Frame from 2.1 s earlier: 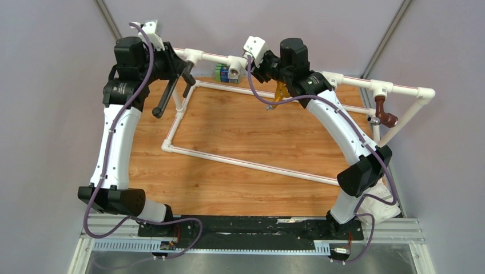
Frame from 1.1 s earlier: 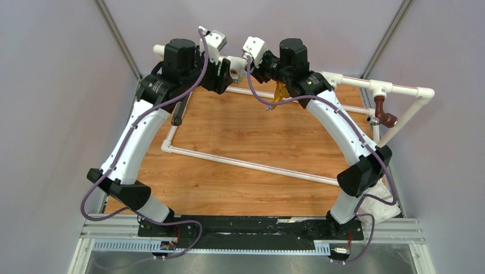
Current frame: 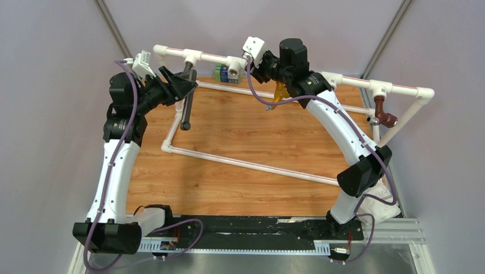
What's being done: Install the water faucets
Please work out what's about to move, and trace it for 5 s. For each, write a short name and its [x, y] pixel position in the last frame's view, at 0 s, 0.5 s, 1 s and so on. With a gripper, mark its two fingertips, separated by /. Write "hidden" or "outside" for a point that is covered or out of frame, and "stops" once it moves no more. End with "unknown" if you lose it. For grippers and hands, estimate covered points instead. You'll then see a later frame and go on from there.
dark metal long-spout faucet: [186, 93] [189, 93] [189, 93] [189, 93] [189, 93] [189, 92] [189, 92] [188, 92] [181, 91] [174, 84] [173, 77]
robot's left gripper: [186, 87]/[195, 83] [198, 87]/[198, 87] [197, 90]/[198, 90] [189, 93]/[199, 93] [166, 78]/[183, 74] [163, 72]/[175, 64] [178, 74]/[182, 68] [178, 73]/[183, 68] [178, 69]/[188, 67] [181, 67]/[192, 70] [209, 69]/[226, 76]

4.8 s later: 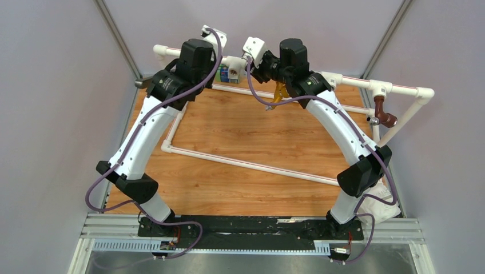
dark metal long-spout faucet: [170, 77] [178, 77] [173, 80] [172, 83] [171, 86] [172, 87] [173, 87] [173, 87] [175, 87] [181, 89] [189, 93]
robot's left gripper: [199, 69]/[208, 73] [199, 64]/[219, 70] [144, 69]/[166, 64] [158, 79]/[171, 71] [164, 76]/[174, 68] [174, 74]/[180, 67] [175, 68]/[177, 67] [176, 67]/[181, 65] [180, 66]/[185, 65] [200, 65]/[209, 65] [216, 71]/[228, 72]

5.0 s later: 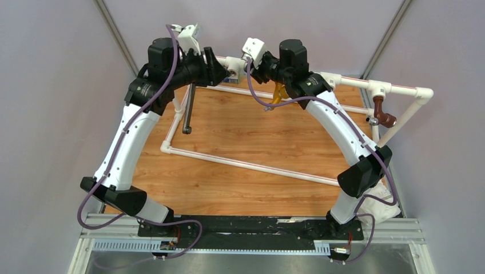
dark metal long-spout faucet: [189, 93] [189, 93] [189, 93] [189, 93] [188, 93] [182, 92] [174, 89] [172, 83] [172, 80] [174, 80] [177, 79]
robot's left gripper: [217, 72]/[229, 72] [169, 68]/[182, 64] [162, 81]/[171, 71] [171, 76]/[175, 66] [176, 73]/[177, 68] [177, 68]/[180, 64] [182, 65]/[189, 64] [220, 72]/[229, 72] [228, 77]/[239, 78] [184, 62]/[197, 60] [153, 69]/[167, 63]

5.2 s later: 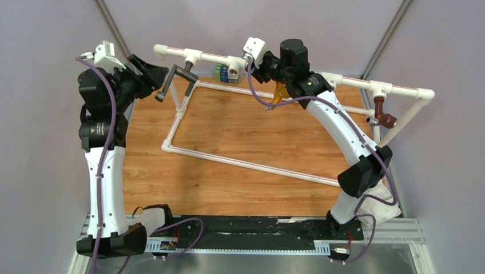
dark metal long-spout faucet: [177, 79] [176, 82] [175, 84] [175, 85] [174, 86] [174, 88] [178, 92] stops
robot's left gripper: [151, 75]/[165, 68] [165, 78]/[176, 68] [171, 77]/[180, 67] [173, 74]/[180, 64] [175, 70]/[179, 65] [178, 68]/[183, 66] [191, 67]/[200, 68] [215, 82]/[225, 84] [164, 72]/[179, 69] [161, 83]/[172, 76] [170, 73]/[172, 71]

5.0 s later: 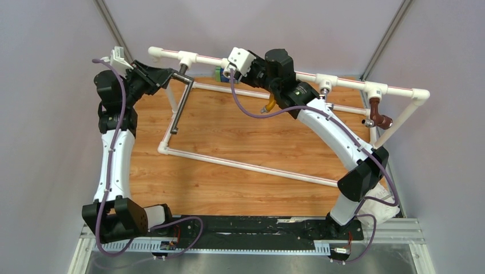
dark metal long-spout faucet: [180, 95] [177, 94] [171, 87] [167, 84] [166, 85] [167, 88] [167, 91] [168, 89] [169, 91] [176, 93] [180, 95]
robot's left gripper: [170, 72]/[172, 70] [174, 69]/[178, 68] [220, 85]/[229, 84] [204, 66]/[217, 67] [156, 60]/[173, 58] [153, 82]/[165, 73] [167, 79]/[172, 72] [168, 75]/[171, 73] [174, 70]/[182, 67] [192, 69]/[202, 67] [162, 71]/[174, 65]

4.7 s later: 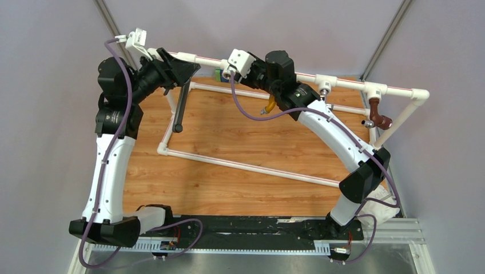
robot's left gripper: [185, 65]/[197, 64] [157, 80]/[168, 70] [166, 85]/[171, 73] [175, 81]/[175, 70] [173, 77]/[174, 71] [172, 75]/[176, 70] [172, 74]/[178, 66] [170, 70]/[179, 64] [158, 70]/[173, 66] [148, 76]/[166, 73] [147, 81]/[165, 77]
robot's right gripper: [241, 73]/[246, 64] [241, 73]/[246, 64] [241, 73]/[246, 64] [241, 73]/[246, 64] [241, 73]/[245, 64] [240, 71]/[244, 64] [237, 70]/[240, 65] [238, 70]/[239, 67] [230, 98]/[234, 89] [240, 79]/[250, 57] [249, 70]/[260, 50]

